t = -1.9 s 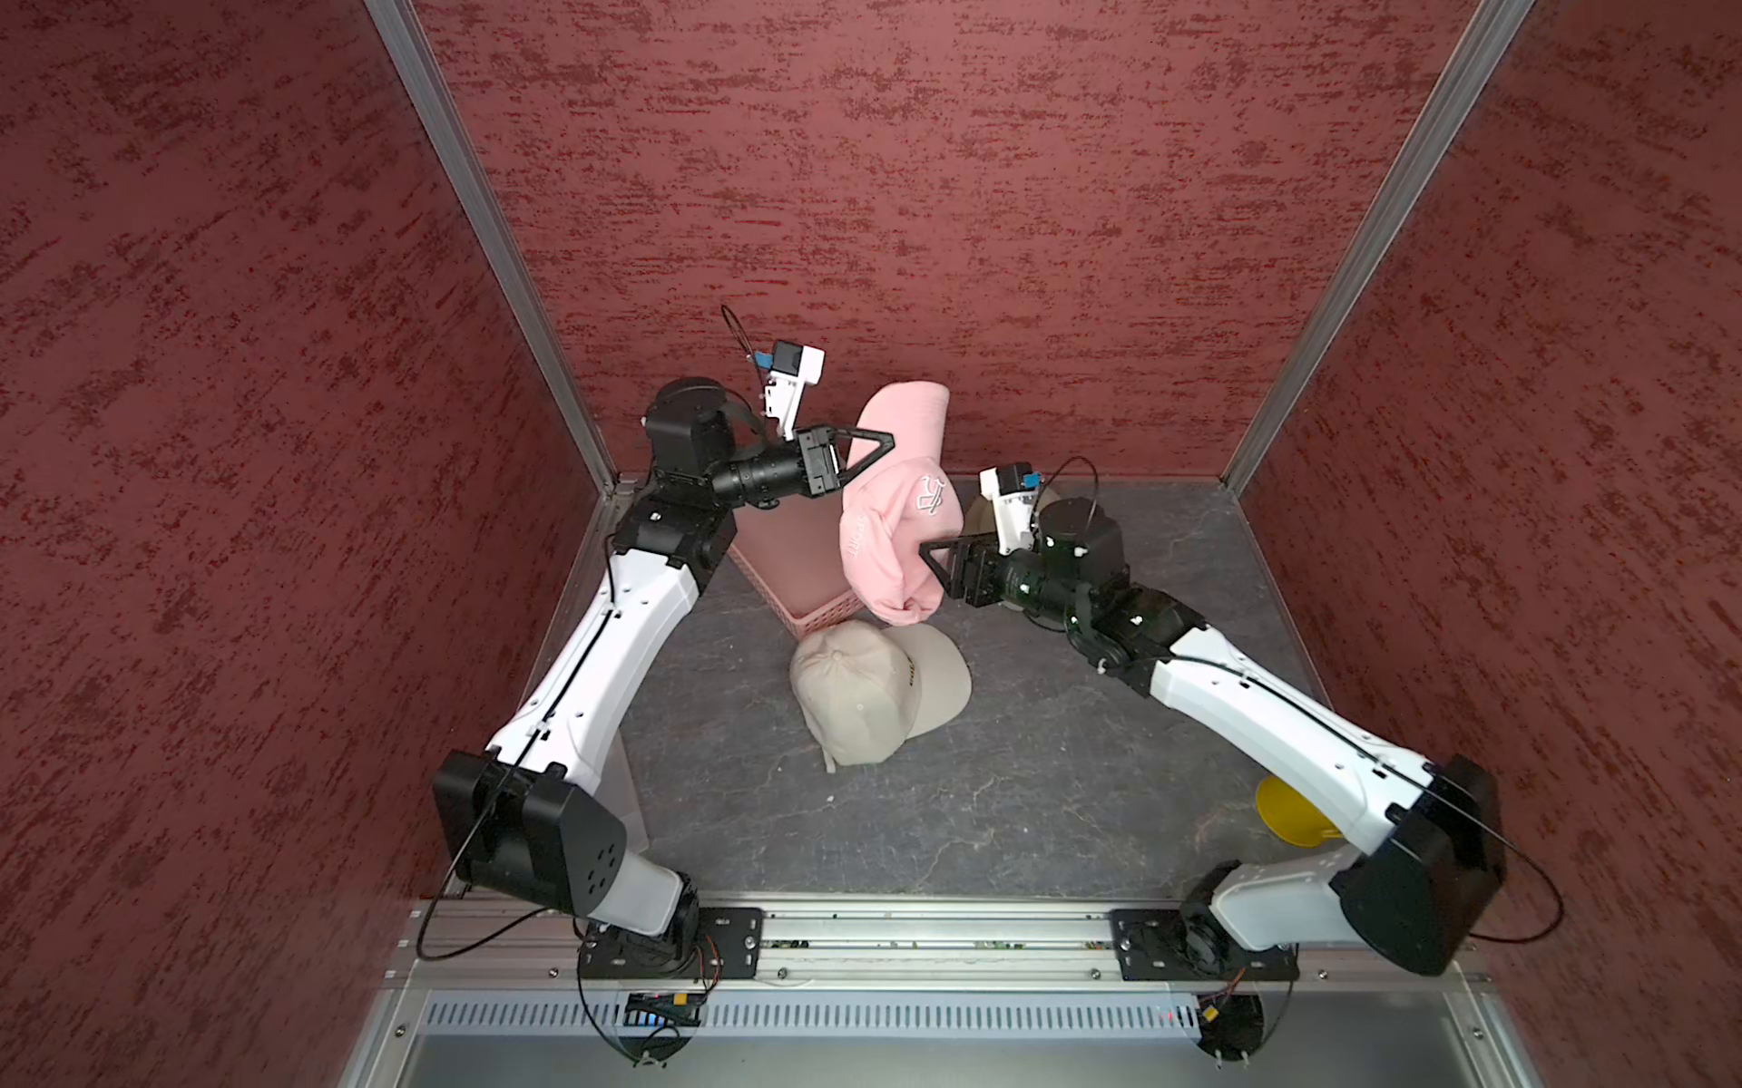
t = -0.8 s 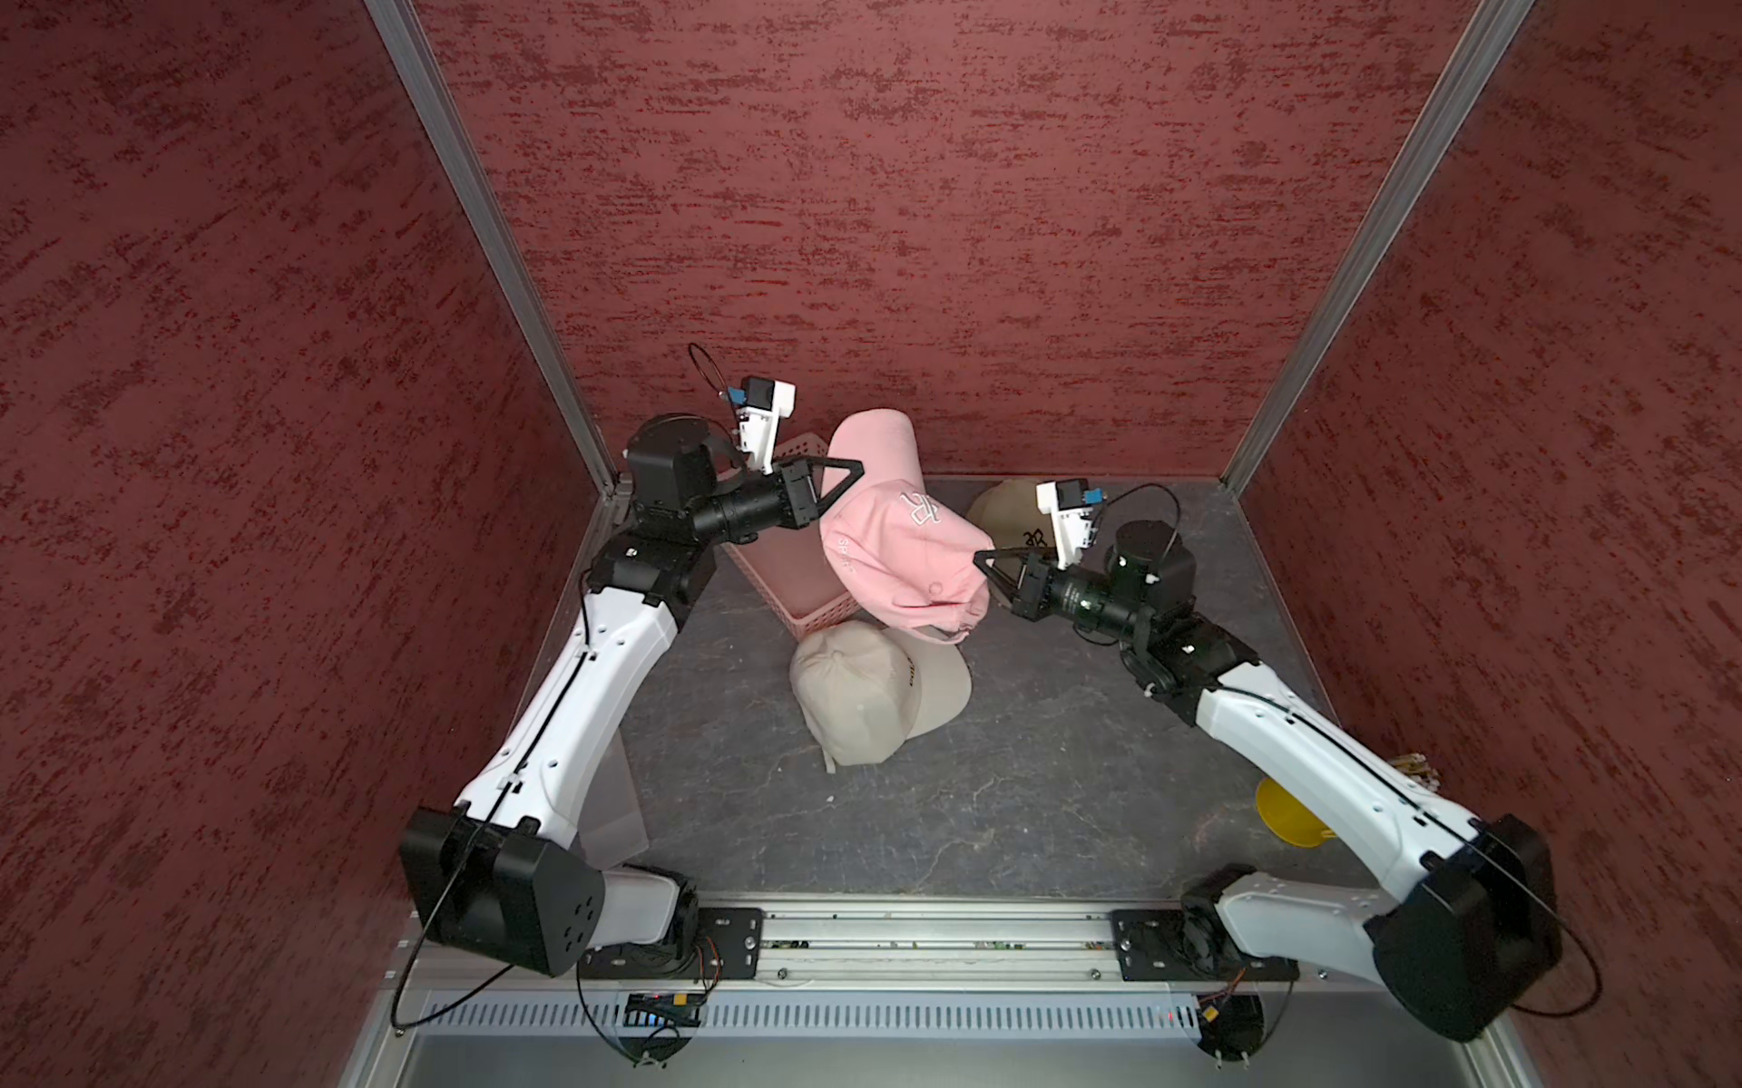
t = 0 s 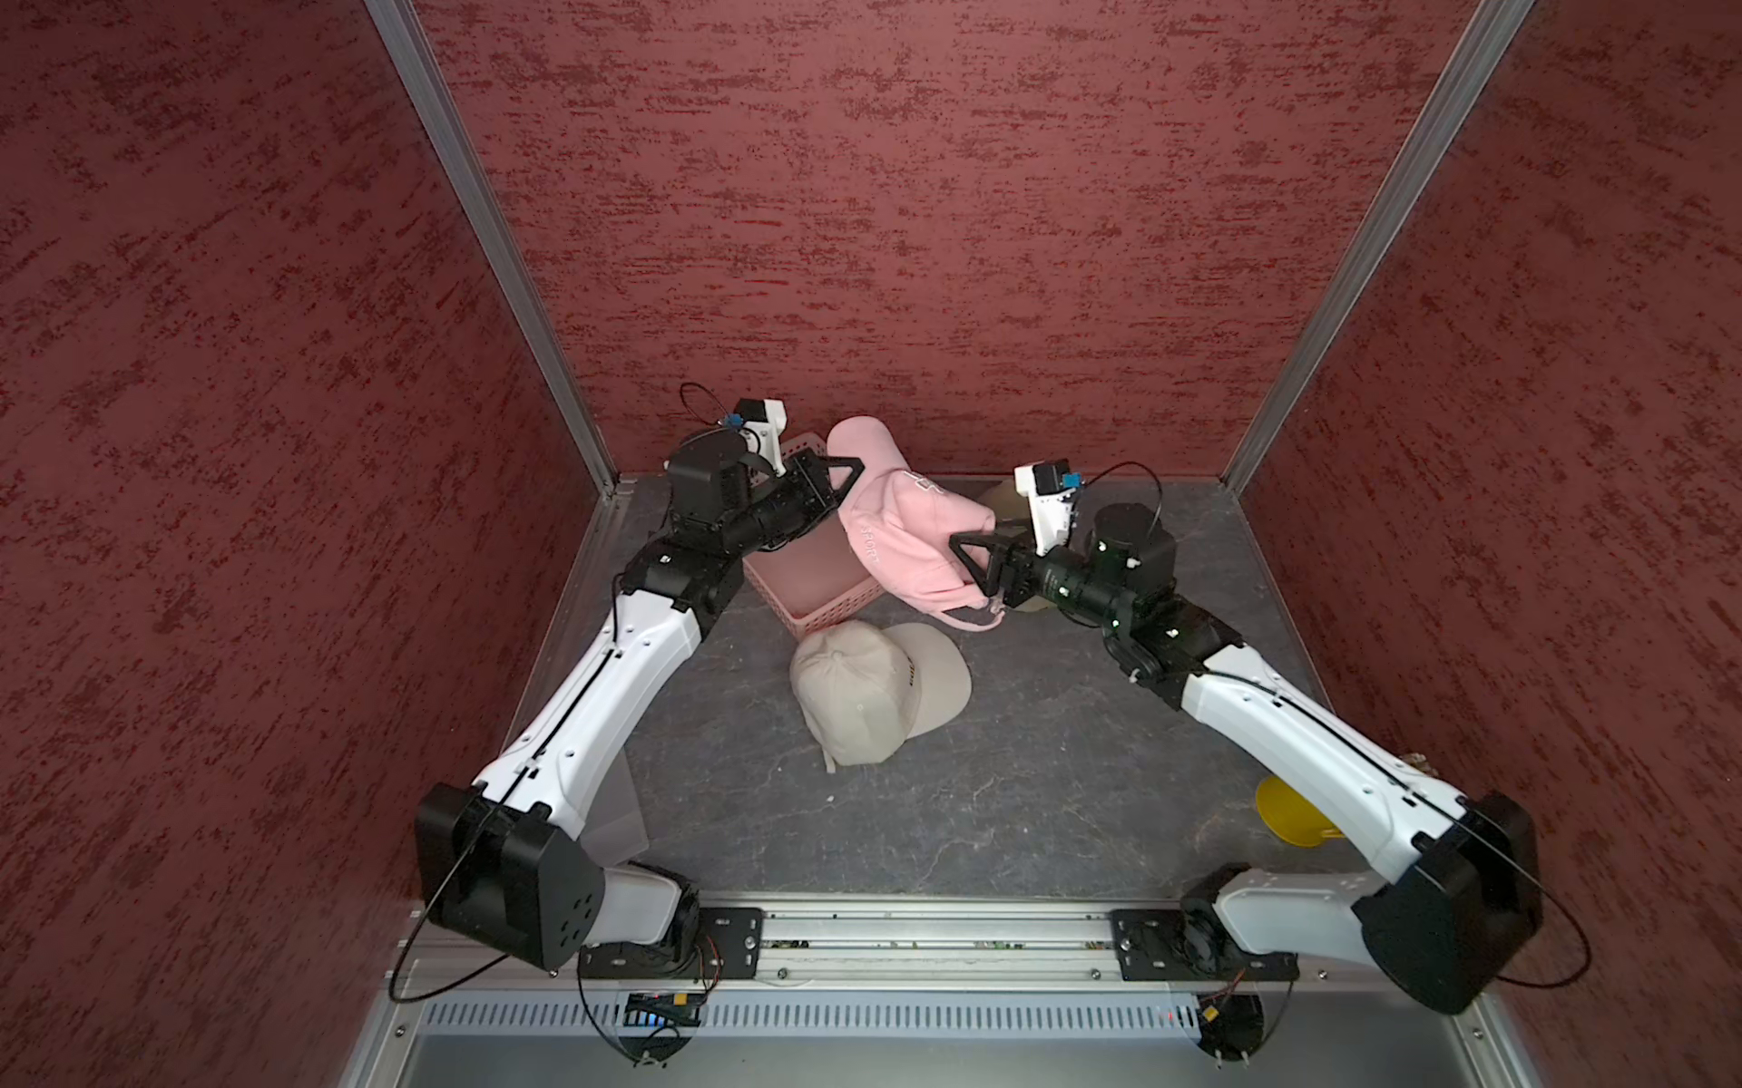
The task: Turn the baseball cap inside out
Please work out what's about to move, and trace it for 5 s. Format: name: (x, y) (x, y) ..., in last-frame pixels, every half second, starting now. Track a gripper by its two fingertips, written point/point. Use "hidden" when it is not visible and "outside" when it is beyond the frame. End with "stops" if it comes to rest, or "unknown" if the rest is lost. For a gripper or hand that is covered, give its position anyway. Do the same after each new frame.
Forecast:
pink baseball cap: (909, 528) (890, 590) (890, 594) (903, 585) (935, 577) (927, 626) (932, 607) (934, 569) (933, 570) (924, 556) (935, 574)
robot's left gripper: (858, 468)/(860, 466) (843, 501)/(846, 498) (837, 501)/(840, 498) (838, 506)/(865, 489) (826, 517)/(862, 539) (878, 554)/(890, 575) (895, 580)/(897, 583) (898, 544)/(901, 547) (933, 559)/(935, 562) (882, 537)/(886, 539) (884, 547)/(887, 550)
robot's right gripper: (949, 542)/(978, 529) (879, 552)/(921, 517) (831, 561)/(873, 525) (885, 524)/(891, 519) (951, 521)/(954, 516) (937, 562)/(939, 557) (951, 539)/(985, 496) (1004, 560)/(1014, 551) (907, 541)/(930, 527) (969, 522)/(1014, 497) (1004, 544)/(1049, 524)

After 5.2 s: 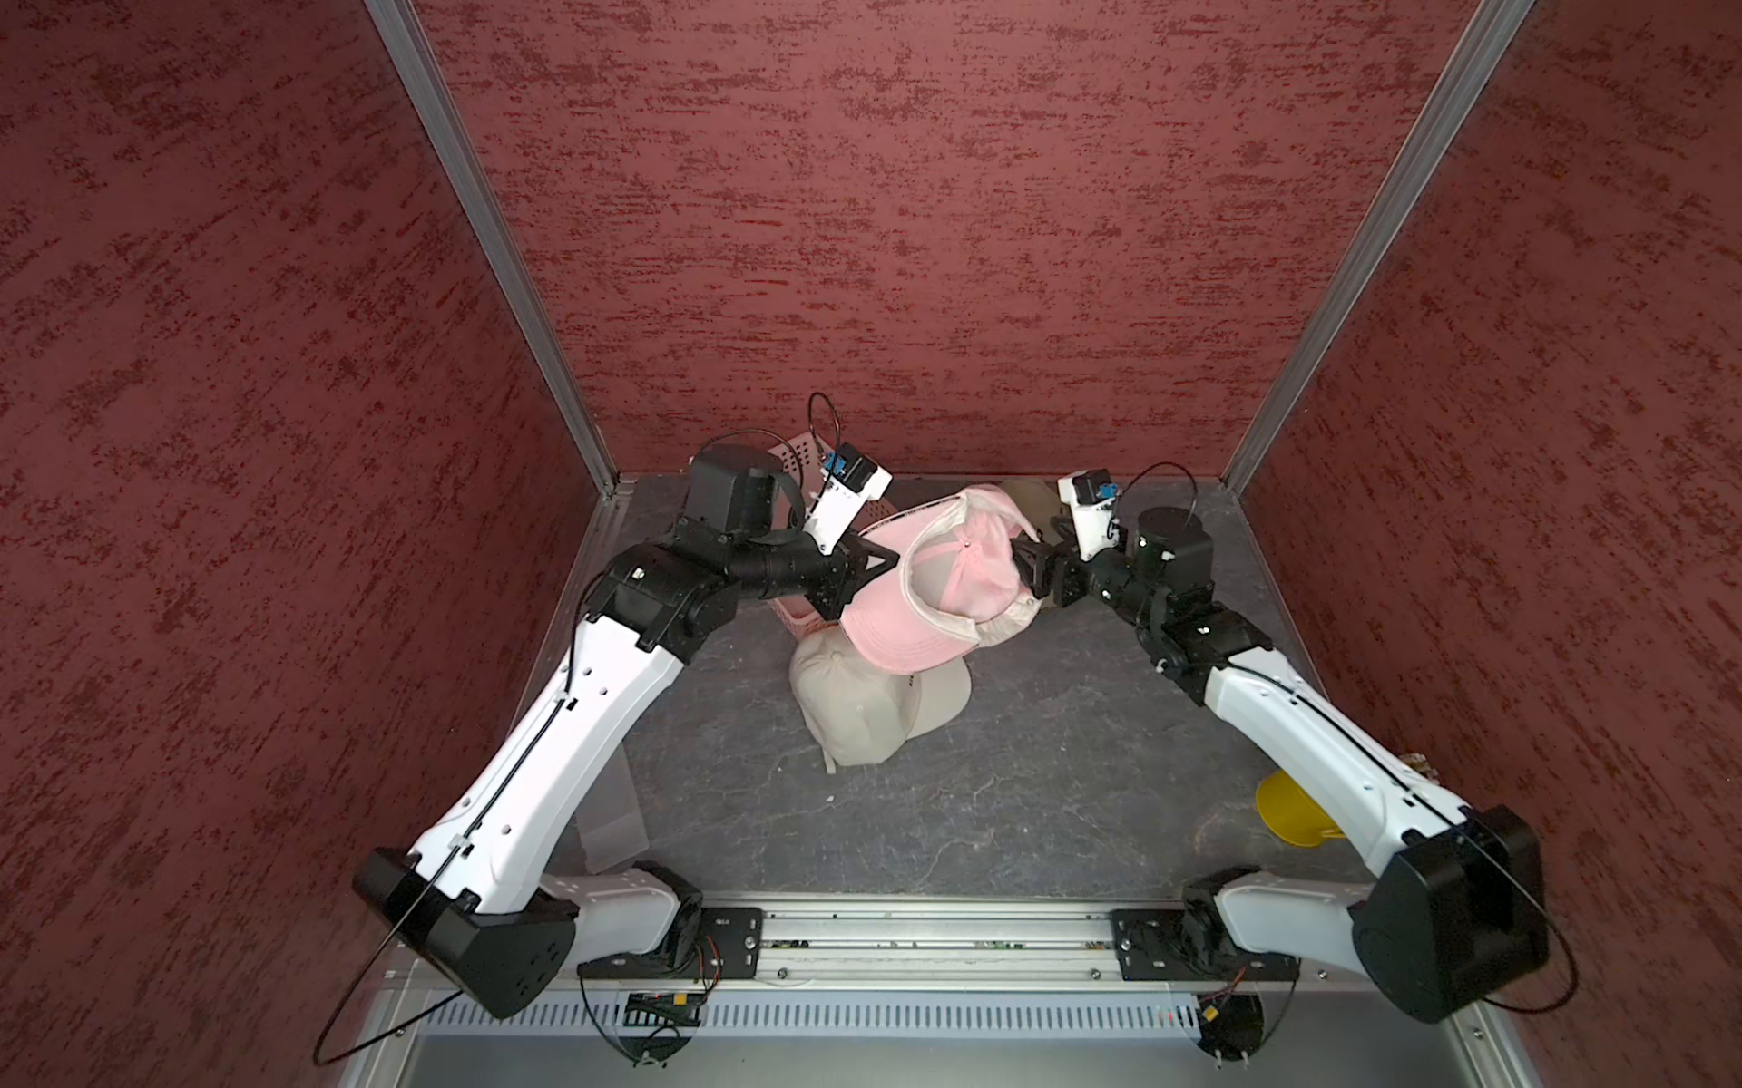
pink baseball cap: (939, 579) (942, 581) (948, 559) (949, 532) (950, 548) (948, 544) (936, 538) (913, 544) (915, 552) (911, 563) (896, 563)
robot's left gripper: (892, 556)/(895, 559) (898, 564)/(901, 567) (900, 534)/(903, 537) (896, 522)/(900, 525) (912, 527)/(916, 529) (931, 549)/(935, 551) (852, 497)/(856, 497) (875, 526)/(879, 526) (874, 532)/(877, 533) (873, 547)/(876, 547) (856, 540)/(859, 540)
robot's right gripper: (1007, 545)/(1049, 524) (1005, 535)/(1009, 532) (1055, 523)/(1061, 522) (1025, 536)/(1043, 531) (963, 529)/(967, 527) (971, 445)/(978, 445) (929, 503)/(959, 489) (931, 555)/(946, 534) (937, 616)/(939, 602) (928, 664)/(927, 645) (921, 662)/(925, 634)

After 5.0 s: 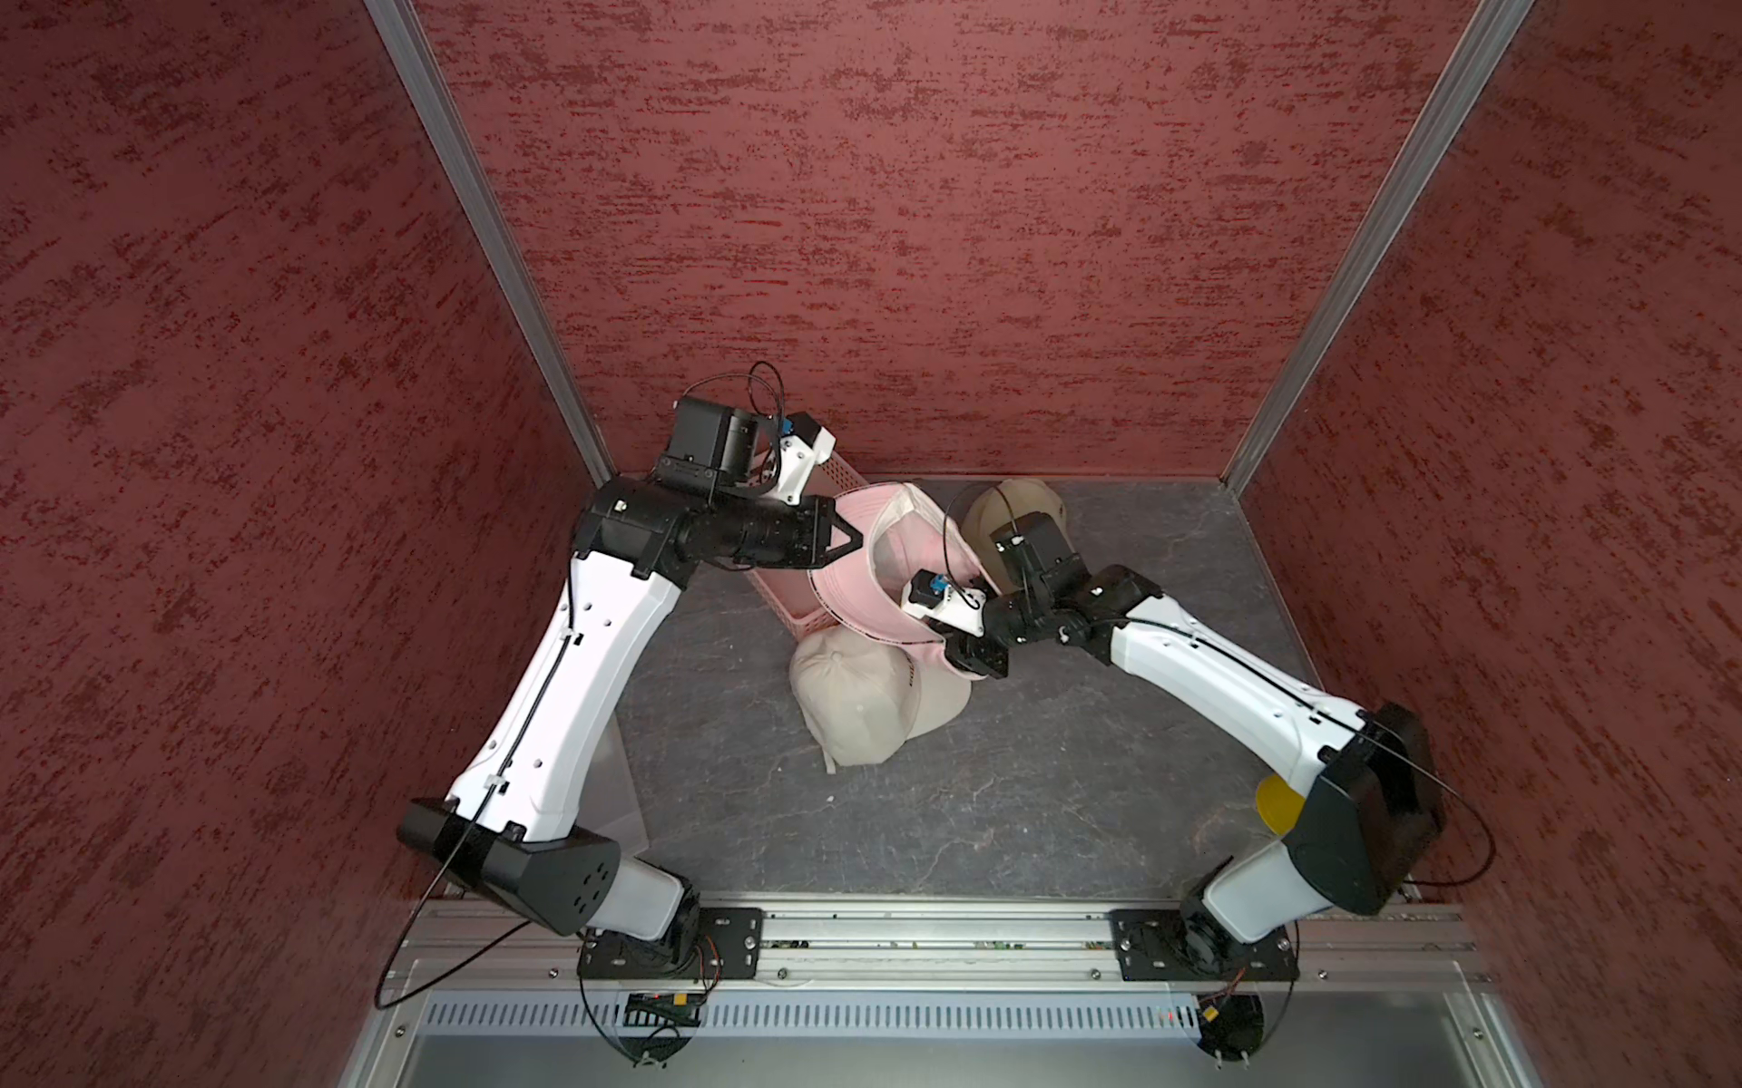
pink baseball cap: (896, 563) (902, 552) (893, 560) (890, 567) (882, 560) (887, 546) (915, 560) (953, 576) (1020, 570) (1015, 661) (1017, 699)
robot's left gripper: (856, 540)/(859, 540) (861, 528)/(864, 528) (840, 547)/(844, 548) (841, 547)/(845, 548) (808, 524)/(814, 524) (839, 511)/(843, 511) (850, 509)/(858, 508) (794, 477)/(834, 471) (807, 523)/(848, 524) (788, 502)/(829, 500) (797, 496)/(836, 494)
robot's right gripper: (921, 662)/(925, 634) (934, 609)/(954, 566) (921, 580)/(945, 539) (899, 559)/(926, 525) (919, 546)/(950, 514) (823, 615)/(853, 563) (851, 564)/(856, 557) (985, 512)/(989, 511) (1085, 489)/(1087, 490) (1063, 586)/(1064, 588) (1052, 640)/(1053, 641)

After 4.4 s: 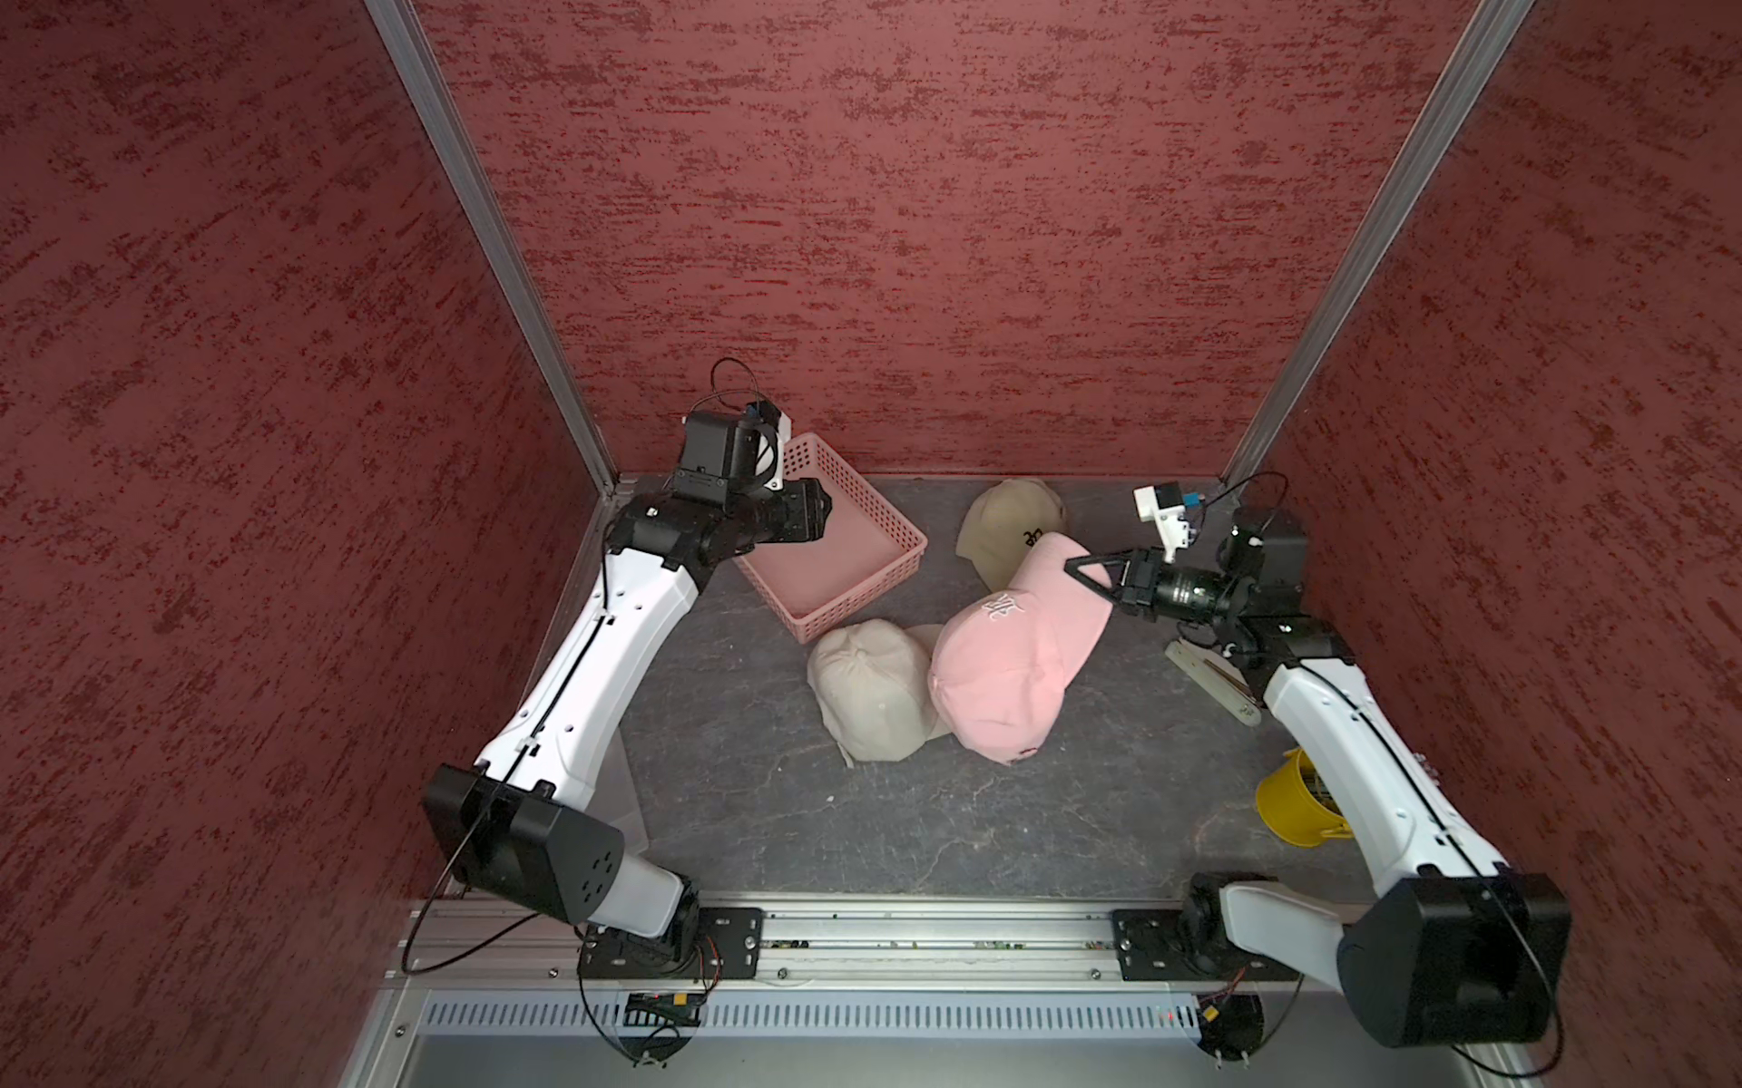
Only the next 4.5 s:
pink baseball cap: (1015, 653) (1016, 692) (1017, 730) (1028, 757) (1048, 764) stops
robot's left gripper: (788, 505)/(829, 504) (797, 497)/(837, 496) (796, 489)/(835, 487) (795, 487)/(833, 484) (803, 489)/(841, 488) (734, 509)/(799, 502) (655, 588)/(721, 573) (654, 624)/(719, 613) (695, 612)/(757, 615) (695, 610)/(758, 612)
robot's right gripper: (1067, 565)/(1068, 566) (1053, 638)/(1054, 640) (1050, 653)/(1053, 658) (1066, 662)/(1081, 675) (1101, 623)/(1130, 637) (1096, 575)/(1154, 590) (1115, 606)/(1180, 612) stops

